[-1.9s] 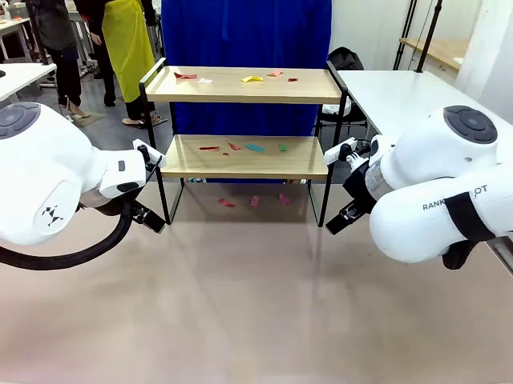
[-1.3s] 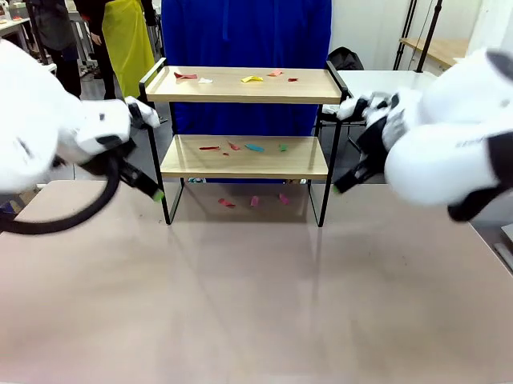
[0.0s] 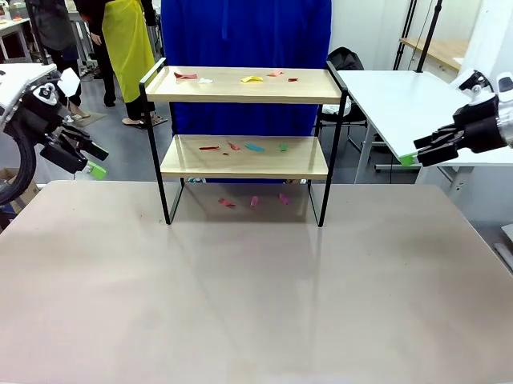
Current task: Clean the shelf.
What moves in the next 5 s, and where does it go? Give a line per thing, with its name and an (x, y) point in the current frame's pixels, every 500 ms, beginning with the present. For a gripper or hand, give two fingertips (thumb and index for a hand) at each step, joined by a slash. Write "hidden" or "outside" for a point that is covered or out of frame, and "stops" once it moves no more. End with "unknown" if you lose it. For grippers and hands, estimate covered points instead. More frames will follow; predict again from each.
turquoise microfiber duster: hidden hidden hidden hidden hidden hidden hidden (141, 115) (122, 105) (122, 105) (126, 100)
human hand in blue sleeve: outside outside outside outside outside outside outside (131, 107)/(125, 123) (109, 99)/(108, 123) (109, 101)/(109, 125) (115, 98)/(116, 122)
robot's left gripper: (104, 176)/(107, 157) (99, 164)/(102, 146) (87, 157)/(94, 134) (66, 155)/(77, 133) (55, 144)/(67, 123) (50, 143)/(62, 122) (50, 141)/(63, 122) (50, 141)/(63, 122) (50, 141)/(63, 122) (50, 141)/(63, 122) (49, 135)/(61, 116)
robot's right gripper: (416, 145)/(403, 159) (433, 133)/(422, 145) (450, 128)/(443, 143) (458, 128)/(452, 143) (461, 122)/(456, 138) stops

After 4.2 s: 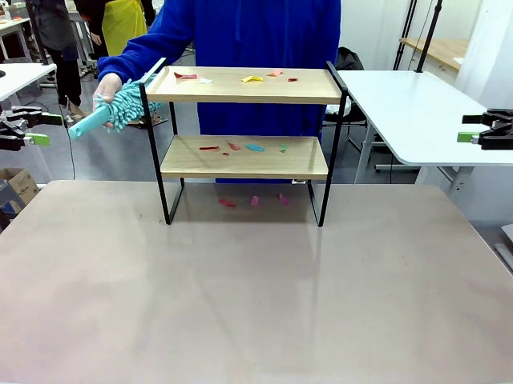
turquoise microfiber duster: (121, 106) (122, 105) (129, 97) (128, 97) (127, 98) (126, 99) (125, 100) stops
human hand in blue sleeve: (107, 101)/(107, 125) (110, 102)/(111, 126) (119, 96)/(120, 120) (118, 95)/(119, 121) (117, 97)/(119, 122) (115, 98)/(117, 123) (113, 99)/(115, 124) stops
robot's left gripper: (50, 141)/(63, 122) (50, 141)/(63, 122) (43, 111)/(53, 93) (51, 76)/(41, 55) (74, 103)/(47, 79) (79, 110)/(52, 87) (92, 100)/(54, 81) (104, 123)/(63, 107) (108, 139)/(77, 129) (103, 136)/(85, 131) (100, 139)/(94, 138)

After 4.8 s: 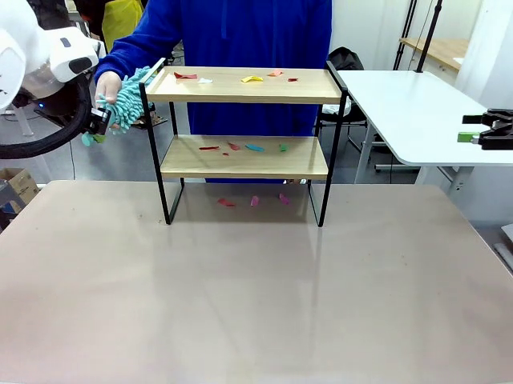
turquoise microfiber duster: (124, 102) (127, 107) (130, 113) (124, 113) (96, 120) (58, 149) (60, 206) (65, 229) stops
human hand in blue sleeve: (111, 102)/(114, 126) outside outside outside outside outside outside outside (239, 104)/(242, 110) (265, 66)/(276, 68) (269, 66)/(280, 69)
robot's left gripper: (99, 138)/(95, 137) (99, 139)/(93, 138) (100, 140)/(94, 139) (99, 140)/(93, 139) (22, 112)/(16, 109) outside outside outside stops

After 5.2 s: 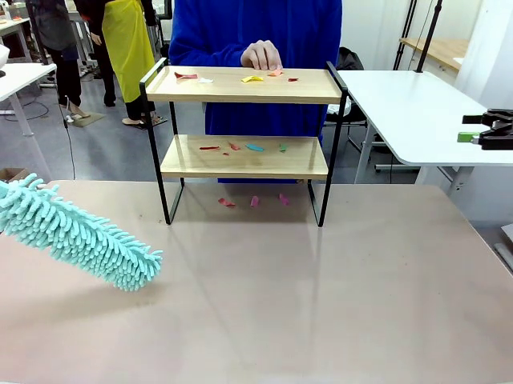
turquoise microfiber duster: (64, 232) (64, 232) (112, 202) (164, 114) (223, 55) (281, 11) (312, 11) (314, 22) (316, 41) (318, 64) (319, 78)
robot's left gripper: outside outside outside outside outside outside outside (317, 27)/(306, 29) (326, 49)/(317, 51) (333, 97)/(325, 99) (329, 102)/(320, 103)

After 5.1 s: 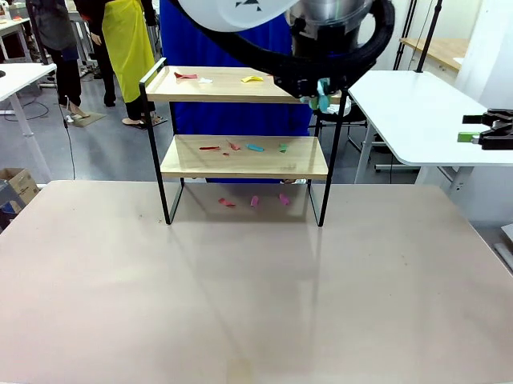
turquoise microfiber duster: (318, 78) (247, 66) (163, 62) (119, 57) (121, 65) (108, 20) (141, 22) (155, 90) (150, 158) (129, 209) (112, 251)
long red paper scrap: (185, 76) (185, 76) hidden (184, 180) (184, 181) (184, 182) (184, 182) hidden hidden hidden (184, 182)
white paper scrap: (205, 81) (205, 81) hidden (147, 204) (152, 221) stops
yellow paper scrap: (252, 79) (232, 81) hidden (178, 144) (185, 150) (186, 151) (186, 151) hidden hidden hidden (186, 151)
salmon pink paper scrap: (275, 74) hidden hidden (187, 194) (206, 203) (210, 205) stops
robot's left gripper: (323, 101)/(314, 102) (249, 85)/(241, 85) (154, 92)/(146, 91) (99, 63)/(89, 61) (103, 70)/(93, 68) outside outside outside (8, 125)/(13, 119) (7, 182)/(13, 176) (14, 183)/(19, 177)

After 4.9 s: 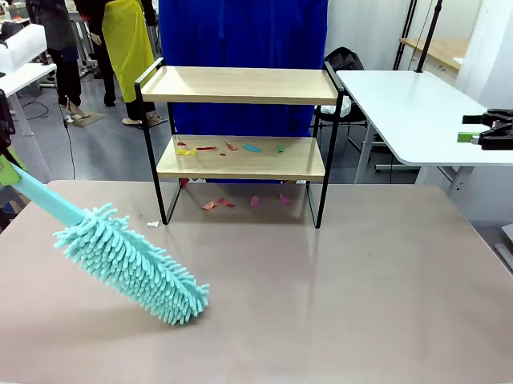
turquoise microfiber duster: (112, 250) (111, 252) (110, 254) (110, 255) (110, 255) (110, 255) (150, 236) (200, 191) (228, 156) (231, 152) (244, 136)
human hand in blue sleeve: outside outside (265, 122)/(261, 127) (266, 126)/(261, 131) (266, 134)/(261, 138) (267, 137)/(261, 141) (266, 137)/(261, 141) outside outside outside outside
robot's left gripper: (14, 180)/(19, 175) (12, 184)/(18, 178) (12, 183)/(18, 178) (12, 183)/(18, 178) (12, 183)/(18, 178) (12, 183)/(18, 178) (31, 177)/(35, 172) (128, 137)/(126, 134) (164, 117)/(158, 114) (166, 116)/(160, 113) (181, 96)/(174, 95)

